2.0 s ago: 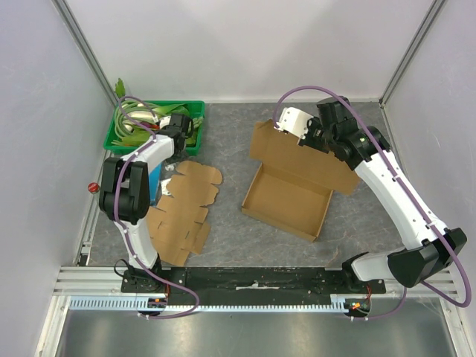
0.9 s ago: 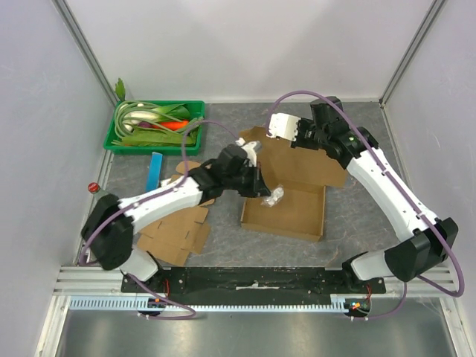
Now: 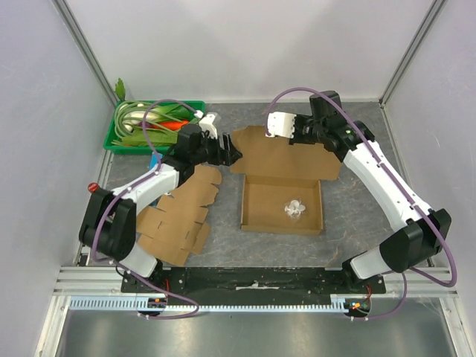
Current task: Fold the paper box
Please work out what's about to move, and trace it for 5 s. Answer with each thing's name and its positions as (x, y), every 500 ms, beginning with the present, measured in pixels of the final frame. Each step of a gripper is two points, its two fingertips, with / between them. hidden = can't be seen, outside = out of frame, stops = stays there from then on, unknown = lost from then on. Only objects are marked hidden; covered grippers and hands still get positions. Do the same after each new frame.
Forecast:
brown cardboard box: (284, 181) (283, 168) (285, 168) (288, 169) (288, 164) (287, 160) (285, 157) (282, 160) (286, 169) (282, 163) (280, 168)
small clear bag of white parts: (295, 208) (293, 196) (296, 194) (299, 195) (301, 190) (299, 186) (294, 183) (290, 184) (295, 190) (290, 183) (289, 184)
robot's left gripper: (227, 152)/(241, 154) (237, 151)/(237, 151) (239, 151)/(239, 151) (241, 151)/(241, 151) (241, 149)/(241, 149) (237, 140)/(241, 143) (244, 135)/(244, 135) (246, 132)/(246, 132) (249, 143)/(249, 143) (248, 135)/(248, 135) (245, 141)/(245, 141)
robot's right gripper: (294, 128)/(294, 128) (300, 123)/(304, 109) (337, 153)/(358, 141) (339, 139)/(349, 134) (331, 135)/(331, 134) (332, 132)/(332, 132) (327, 134)/(327, 134) (323, 141)/(323, 141) (325, 152)/(325, 152) (320, 147)/(320, 147) (318, 151)/(318, 151)

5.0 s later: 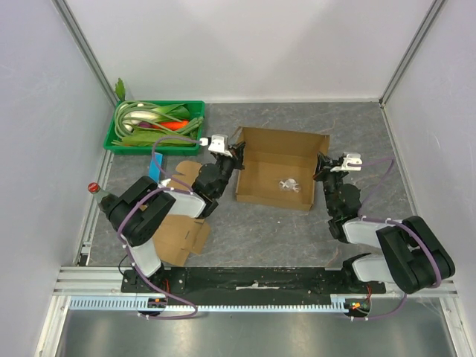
brown cardboard box: (280, 168) (277, 173) (275, 178) (278, 179) (278, 183) (278, 185) (279, 188) (280, 190) (284, 195) (288, 201) (290, 201)
robot's left gripper: (245, 142)/(245, 142) (242, 152)/(242, 152) (242, 167)/(242, 167) (245, 175)/(245, 175) (246, 178)/(246, 178) (242, 179)/(247, 181) (229, 204)/(239, 206) (247, 188)/(251, 189) (251, 196)/(254, 196) (252, 194)/(255, 194) (269, 193)/(272, 194)
robot's right gripper: (318, 152)/(318, 152) (316, 159)/(316, 159) (309, 177)/(309, 177) (302, 193)/(324, 196) (312, 191)/(331, 193) (252, 171)/(264, 178) (251, 171)/(259, 176) (265, 187)/(275, 188) (273, 191)/(284, 191) (289, 194)/(301, 198) (300, 202)/(317, 206)

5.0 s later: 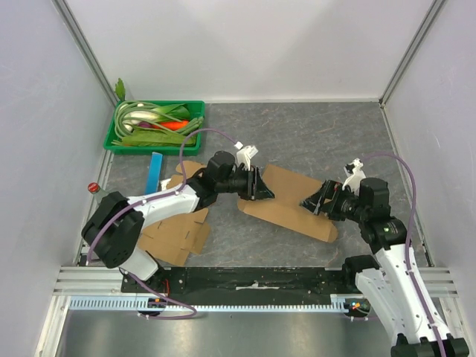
brown cardboard box: (290, 202) (290, 202) (291, 202) (286, 202) (282, 202) (283, 204) (279, 203) (277, 200) (277, 189) stops
robot's left gripper: (270, 194)/(273, 195) (267, 198)/(271, 198) (261, 186)/(267, 187) (265, 191)/(270, 192) (264, 194)/(268, 195) (258, 202)/(262, 202) (236, 175)/(249, 173) (241, 184)/(254, 182) (240, 184)/(251, 181) (234, 184)/(246, 181) (238, 188)/(250, 183)
robot's right gripper: (301, 203)/(317, 206) (297, 198)/(312, 200) (319, 209)/(340, 218) (301, 213)/(316, 222) (306, 202)/(318, 207) (301, 218)/(306, 221) (310, 204)/(327, 211) (311, 201)/(319, 206) (306, 179)/(313, 184) (314, 185)/(318, 188) (320, 187)/(321, 190)

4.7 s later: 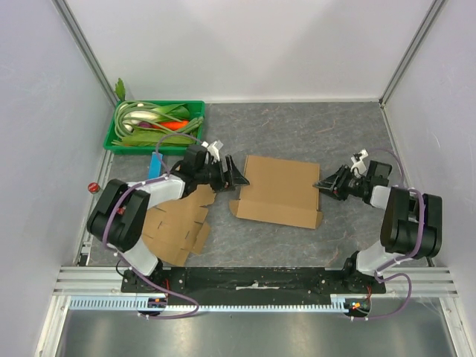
robot's left gripper: (236, 188)/(248, 183) (243, 185)/(255, 179) (249, 189)/(255, 182) (244, 189)/(250, 179) (236, 197)/(243, 186) (235, 199)/(241, 186) (228, 192)/(237, 178) (213, 178)/(223, 182) (229, 173)/(239, 185) (235, 165)/(241, 174) (240, 166)/(240, 166)
robot's right gripper: (315, 186)/(318, 189) (320, 188)/(322, 191) (311, 183)/(323, 190) (240, 205)/(255, 179) (252, 216)/(259, 191) (263, 208)/(269, 186) (264, 204)/(269, 186) (278, 192)/(285, 176) (272, 197)/(279, 181) stops

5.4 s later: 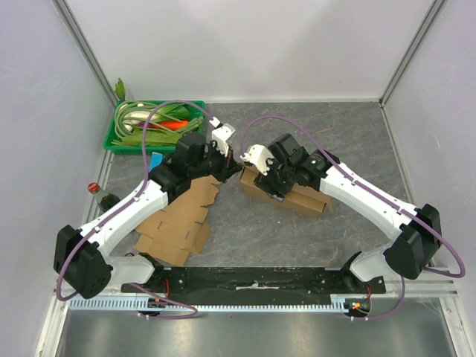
brown cardboard box: (286, 191) (286, 190) (286, 190) (285, 190) (282, 188) (280, 188) (281, 187) (281, 186) (279, 186) stops
robot's right gripper: (271, 194)/(278, 179) (270, 194)/(278, 179) (270, 193)/(278, 178) (268, 192)/(279, 175) (285, 189)/(310, 182) (307, 208)/(334, 207) (319, 203)/(331, 203) (325, 199)/(325, 199) (318, 196)/(318, 196) (315, 200)/(315, 200) (313, 199)/(313, 199)

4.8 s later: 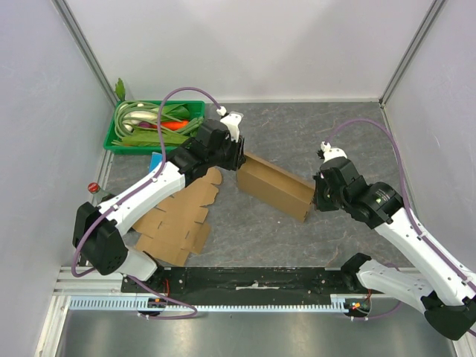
robot's left gripper: (238, 158)/(244, 160) (241, 157)/(241, 157) (242, 157)/(242, 157) (242, 157)/(242, 157) (242, 157)/(242, 157) (241, 159)/(241, 159) (243, 160)/(243, 160) (233, 161)/(243, 164) (276, 183)/(276, 183) (294, 191)/(294, 191) (296, 191)/(296, 191)
robot's right gripper: (313, 199)/(313, 199) (314, 198)/(320, 197) (321, 197)/(327, 197) (325, 194)/(325, 194) (317, 188)/(317, 188) (317, 189)/(317, 189) (317, 193)/(317, 193) (317, 199)/(317, 199) (317, 201)/(318, 201) (320, 199)/(326, 200) (321, 198)/(325, 198)

